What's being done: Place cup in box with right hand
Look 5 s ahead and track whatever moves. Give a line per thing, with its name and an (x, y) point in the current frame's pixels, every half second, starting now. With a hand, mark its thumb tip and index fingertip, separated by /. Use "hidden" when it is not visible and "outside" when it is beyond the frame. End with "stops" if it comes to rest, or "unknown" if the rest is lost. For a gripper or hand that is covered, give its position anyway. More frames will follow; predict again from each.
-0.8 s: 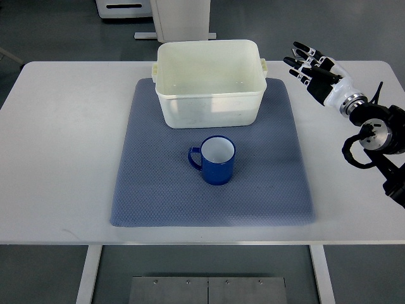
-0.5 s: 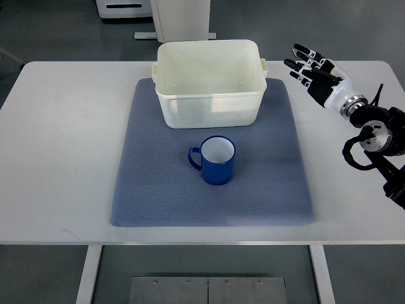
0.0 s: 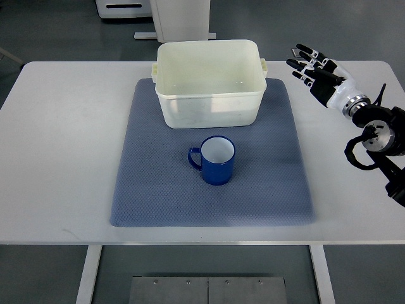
blue mug: (216, 160) (216, 160) (216, 160) (216, 160) (216, 160) (216, 160) (216, 160) (216, 160) (216, 160) (216, 160) (218, 152)
right robot hand: (287, 61)/(297, 46) (288, 61)/(299, 44) (288, 58)/(299, 42) (288, 50)/(297, 32) (266, 78)/(268, 54) (241, 115)/(232, 82) (216, 150)/(198, 110) (213, 157)/(199, 120) (215, 163)/(203, 128) (214, 168)/(203, 134) (216, 162)/(209, 128)

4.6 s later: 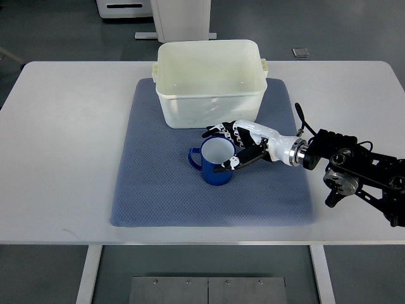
blue mug: (216, 160) (219, 150) (222, 140) (237, 100) (245, 46) (239, 34) (232, 42) (226, 62) (222, 82) stops
right robot hand: (214, 170)/(203, 136) (216, 160)/(211, 127) (218, 151)/(218, 118) (233, 113)/(236, 74) (238, 58)/(246, 17) (229, 42)/(240, 7) (221, 49)/(233, 17) (215, 63)/(222, 34) (209, 75)/(212, 45) (230, 60)/(237, 31) (291, 28)/(302, 7)

